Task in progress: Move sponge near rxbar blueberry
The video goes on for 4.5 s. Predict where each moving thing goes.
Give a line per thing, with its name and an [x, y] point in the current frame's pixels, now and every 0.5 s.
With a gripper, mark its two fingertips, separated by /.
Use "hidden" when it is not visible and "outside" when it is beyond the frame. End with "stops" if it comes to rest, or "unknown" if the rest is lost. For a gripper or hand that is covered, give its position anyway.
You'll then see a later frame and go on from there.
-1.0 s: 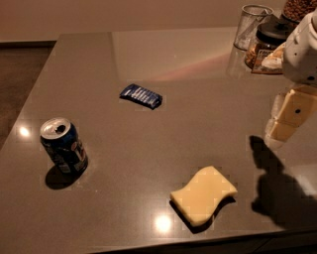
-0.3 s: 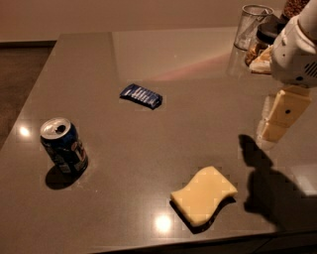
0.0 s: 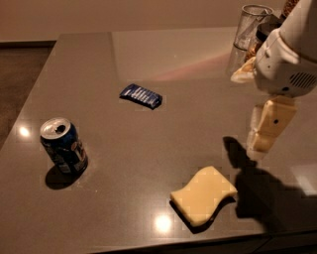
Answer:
yellow sponge: [204, 195] [204, 195] [204, 195] [204, 195] [204, 195] [199, 186] [192, 166] [177, 143] [163, 120] [160, 108]
robot gripper: [232, 79]/[254, 157] [205, 102]/[246, 184] [183, 126]/[240, 209] [179, 142]/[237, 219] [181, 157]/[228, 222] [186, 172]/[212, 204] [182, 152]/[202, 181] [172, 131]/[185, 156] [161, 110]/[169, 131] [160, 99]/[166, 118]

